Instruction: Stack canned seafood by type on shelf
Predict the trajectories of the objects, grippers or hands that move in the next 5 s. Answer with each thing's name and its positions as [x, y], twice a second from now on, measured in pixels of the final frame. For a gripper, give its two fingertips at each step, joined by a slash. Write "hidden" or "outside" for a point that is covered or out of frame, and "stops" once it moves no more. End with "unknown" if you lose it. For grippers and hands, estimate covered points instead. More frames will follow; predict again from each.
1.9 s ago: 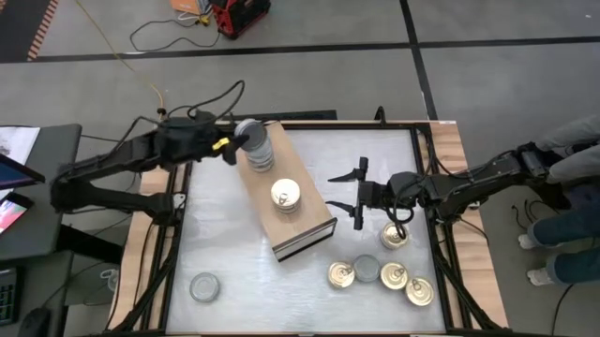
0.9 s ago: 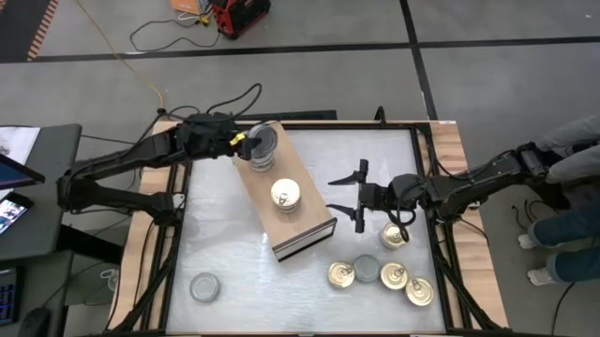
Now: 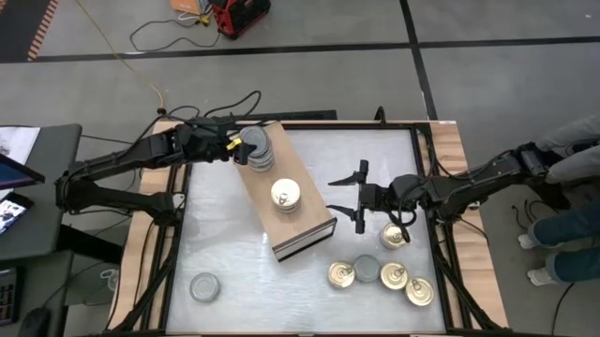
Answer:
robot's left gripper: [248, 144]/[256, 147] [251, 147]/[258, 150] [250, 144]/[258, 147] [248, 143]/[258, 148] [246, 145]/[256, 151] [245, 145]/[255, 150] [243, 145]/[256, 152] [237, 138]/[248, 150] [221, 203]/[222, 221] [208, 254]/[206, 271] [212, 265]/[209, 281]

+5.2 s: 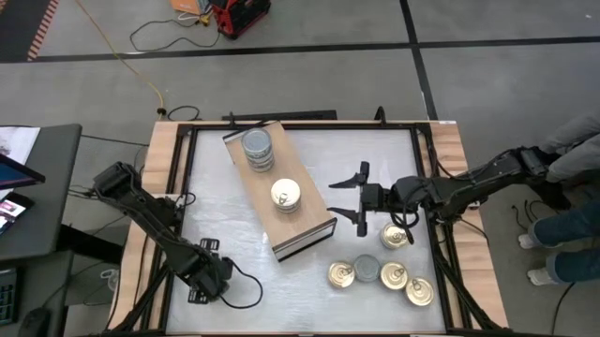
silver can with green label: hidden hidden hidden [217, 256] [218, 253] [220, 244] stops
robot's left gripper: [210, 266]/[207, 279] [218, 248]/[218, 249] [213, 247]/[213, 248] [213, 240]/[214, 247] [213, 242]/[213, 244] [211, 230]/[211, 230] [213, 232]/[213, 232] [218, 229]/[218, 230] [224, 210]/[228, 218] [222, 228]/[224, 233] [222, 228]/[223, 233]

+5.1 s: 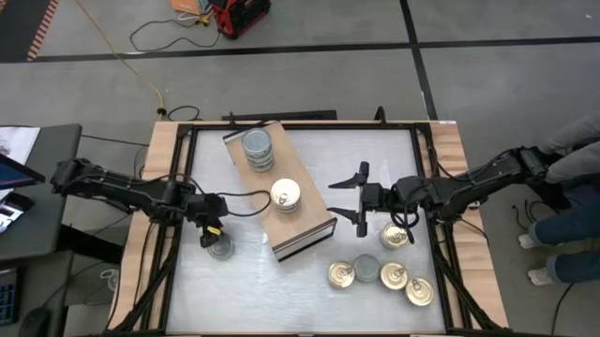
silver can with green label: [220, 246] [217, 241] [214, 235] [216, 228] [217, 226] [217, 229] hidden hidden [214, 234] [213, 234] [232, 235]
robot's left gripper: [222, 227]/[223, 233] [224, 232]/[224, 233] [218, 230]/[218, 230] [214, 220]/[214, 220] [223, 210]/[224, 211] [217, 216]/[224, 226] [212, 222]/[220, 233] [200, 223]/[209, 234] [204, 230]/[214, 237] [203, 232]/[209, 239] [222, 234]/[222, 243]

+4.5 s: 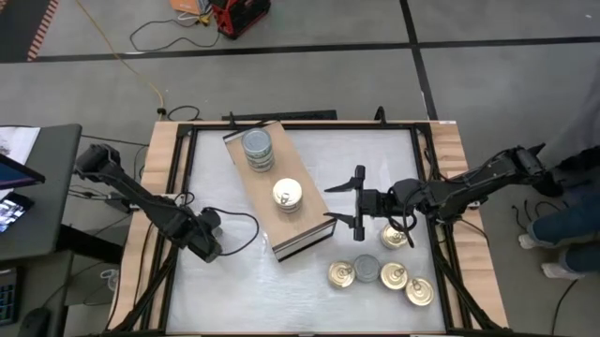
silver can with green label: [213, 234] [232, 235] [240, 206] [246, 171] [251, 135] stops
robot's left gripper: [203, 232]/[209, 239] [222, 234]/[222, 243] [235, 173]/[238, 181] [248, 144]/[247, 151] [248, 131]/[245, 138] [251, 135]/[247, 144] [256, 144]/[252, 153] [259, 143]/[255, 153] [257, 142]/[254, 153] [257, 142]/[254, 153] [262, 171]/[261, 182]
robot's right gripper: [324, 212]/[325, 190] [324, 212]/[325, 189] [324, 211]/[325, 189] [324, 212]/[325, 191] [325, 213]/[325, 191] [324, 214]/[325, 193] [324, 214]/[325, 193] [325, 215]/[325, 194] [325, 216]/[325, 194] [325, 217]/[325, 195] [331, 227]/[330, 205]

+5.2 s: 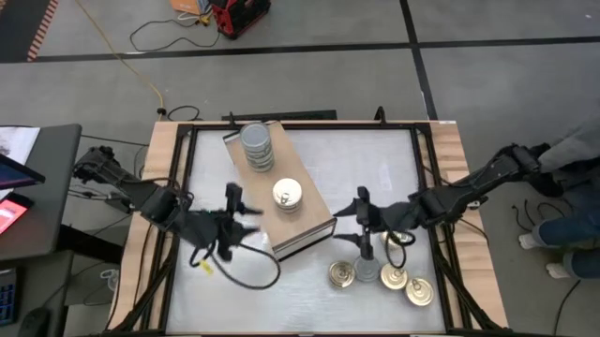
gold pull-tab can: [341, 274] [341, 274] [341, 274] [343, 270] [350, 251] [352, 251] [352, 251] [352, 251] [352, 250] [361, 235] [352, 206]
silver can: [367, 269] [367, 269] [367, 269] [368, 267] [377, 258] [377, 258] [377, 258] hidden hidden hidden hidden
robot's left gripper: [264, 209]/[262, 222] [265, 261]/[260, 275] [264, 261]/[259, 274] [259, 266]/[255, 279] [256, 268]/[251, 281] [256, 253]/[255, 267] [249, 234]/[249, 248] [244, 227]/[245, 241] [244, 228]/[245, 241] [245, 230]/[245, 243] [242, 239]/[239, 253]
robot's right gripper: [333, 234]/[333, 214] [348, 258]/[352, 241] [346, 262]/[350, 248] [348, 256]/[349, 250] [358, 239]/[358, 238] [359, 234]/[360, 230] [355, 258]/[360, 239] [352, 257]/[357, 239] [355, 256]/[358, 243] [364, 240]/[368, 227] [356, 213]/[360, 199]

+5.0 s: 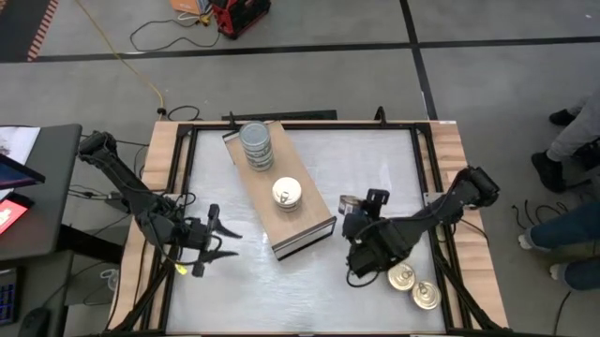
gold pull-tab can: [352, 206] [325, 188] [288, 189] [281, 186] [285, 188] stops
robot's left gripper: [242, 239]/[239, 253] [242, 240]/[238, 254] [240, 228]/[237, 242] [240, 227]/[238, 240] [240, 227]/[238, 241] [240, 227]/[238, 241] [238, 244]/[233, 258] [238, 248]/[232, 262] [240, 240]/[236, 254] stops
robot's right gripper: [356, 213]/[360, 199] [325, 198]/[327, 185] [295, 194]/[295, 181] [288, 190]/[287, 178] [295, 194]/[292, 178] [298, 200]/[295, 179] [322, 217]/[324, 194] [367, 222]/[372, 202] [386, 228]/[390, 212] [391, 225]/[393, 209] [391, 223]/[392, 215]

